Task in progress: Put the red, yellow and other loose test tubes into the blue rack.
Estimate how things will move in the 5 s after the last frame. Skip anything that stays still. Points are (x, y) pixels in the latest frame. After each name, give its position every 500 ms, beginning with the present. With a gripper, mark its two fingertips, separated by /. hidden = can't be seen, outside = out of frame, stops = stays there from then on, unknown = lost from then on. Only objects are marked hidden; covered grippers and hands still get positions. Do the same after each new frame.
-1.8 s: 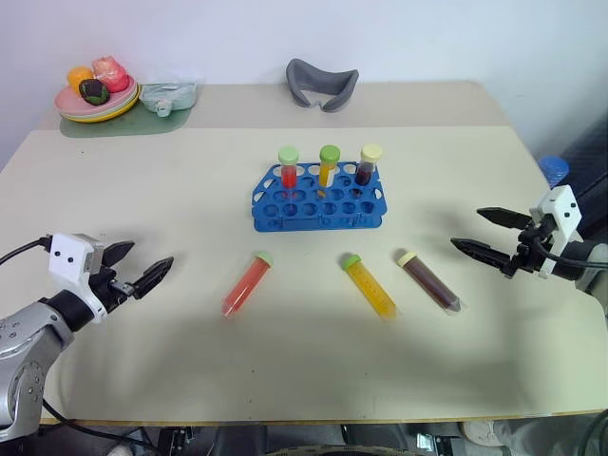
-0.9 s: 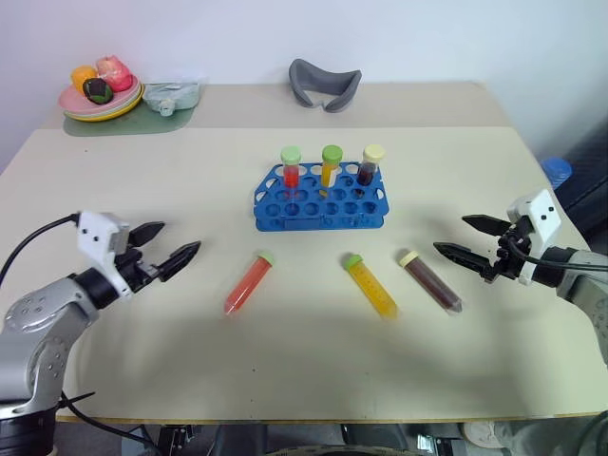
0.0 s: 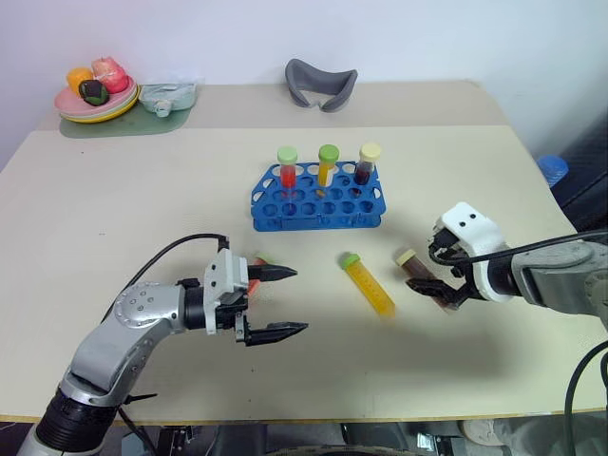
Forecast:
dark brown test tube with cream cap: (430, 282) (430, 282) (430, 281) (428, 280) (399, 243) (367, 170) (365, 176) (371, 179) (368, 184) (366, 190) (365, 194)
left gripper: (297, 273)/(309, 325) (303, 285)/(313, 339) (306, 289)/(316, 344) (307, 281)/(318, 337) (291, 259)/(307, 311) (271, 231)/(297, 268) (269, 219)/(298, 252) (259, 224)/(288, 257) (258, 226)/(285, 261) (256, 229)/(283, 265) (257, 246)/(279, 288)
right gripper: (431, 249)/(406, 282) (434, 257)/(406, 285) (434, 263)/(407, 286) (431, 267)/(410, 283) (403, 233)/(389, 243) (373, 158)/(352, 163) (377, 165)/(352, 168) (384, 168)/(357, 170) (395, 171)/(364, 184) (406, 174)/(370, 197) (396, 204)/(364, 237)

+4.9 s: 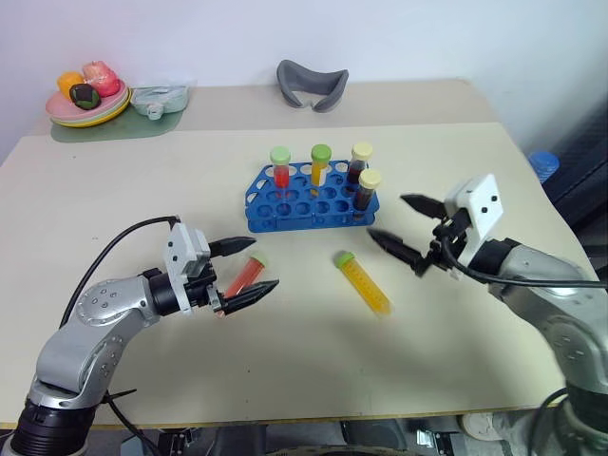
yellow test tube with green cap: (364, 283) (364, 283) (364, 283) (364, 283) (365, 282) (366, 282) (350, 262) (331, 212) (316, 172) (318, 176) (324, 176)
left gripper: (257, 240)/(279, 281) (259, 269)/(276, 316) (261, 283)/(273, 335) (260, 281)/(272, 332) (258, 283)/(271, 333) (260, 277)/(273, 328) (259, 264)/(276, 312) (241, 242)/(267, 279) (226, 224)/(259, 253) stops
right gripper: (400, 197)/(367, 229) (381, 233)/(354, 268) (368, 258)/(342, 288) (366, 262)/(337, 284) (366, 266)/(341, 284) (364, 271)/(348, 283) (350, 252)/(335, 261) (336, 199)/(317, 208) (323, 158)/(301, 167) (326, 163)/(303, 170) (334, 164)/(311, 169)

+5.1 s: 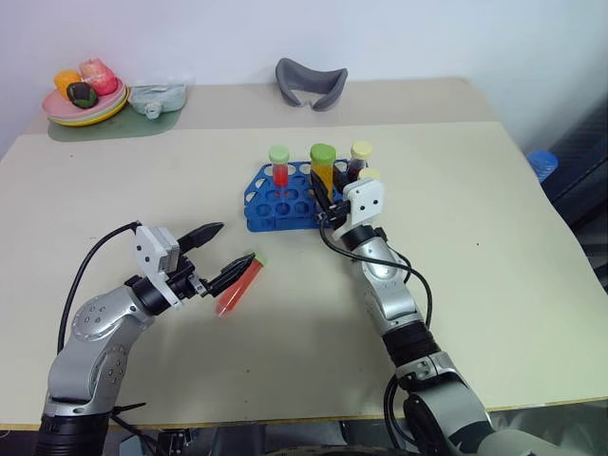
dark brown test tube with cream cap: (365, 193) (365, 193) hidden (365, 193) (366, 193) (369, 193) (373, 194) (373, 194) (373, 194) (373, 194) (379, 195)
yellow test tube with green cap: (324, 177) (322, 183) (323, 192) (323, 197) (324, 197) (327, 196) (330, 196) (331, 196) (331, 196) (331, 196) (336, 197)
red test tube with light green cap: (241, 284) (241, 284) (241, 284) (241, 284) (241, 283) (241, 280) (240, 278) (236, 275) (230, 271) (198, 200) (236, 149)
left gripper: (224, 223)/(256, 254) (225, 225)/(256, 255) (218, 224)/(249, 254) (204, 203)/(238, 232) (208, 205)/(241, 233) (219, 232)/(247, 256) (229, 258)/(252, 279) (228, 263)/(248, 280) (223, 263)/(238, 275) (191, 197)/(207, 205) (225, 147)/(250, 152)
right gripper: (333, 165)/(311, 170) (331, 170)/(309, 175) (340, 145)/(302, 161) (344, 154)/(309, 193) (340, 196)/(316, 248) (331, 217)/(314, 271) (323, 239)/(312, 294) (319, 243)/(309, 298) (318, 242)/(308, 298) (323, 236)/(310, 290) (343, 229)/(323, 273)

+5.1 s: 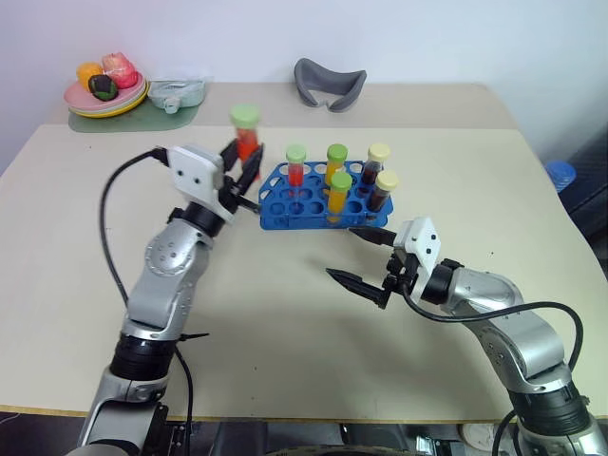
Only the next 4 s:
red test tube with light green cap: (248, 142) (282, 172) (294, 178) (299, 180) (299, 180) (297, 180) (297, 185) (296, 195) (296, 198)
left gripper: (237, 140)/(263, 144) (272, 163)/(294, 172) (285, 171)/(307, 178) (291, 174)/(314, 180) (290, 174)/(313, 180) (289, 172)/(311, 179) (288, 177)/(310, 183) (280, 167)/(310, 180) (231, 150)/(267, 173)
right gripper: (348, 228)/(326, 270) (356, 231)/(331, 270) (358, 232)/(333, 269) (359, 231)/(333, 267) (362, 229)/(336, 265) (363, 231)/(337, 267) (363, 232)/(337, 269) (363, 232)/(337, 269) (388, 226)/(362, 263)

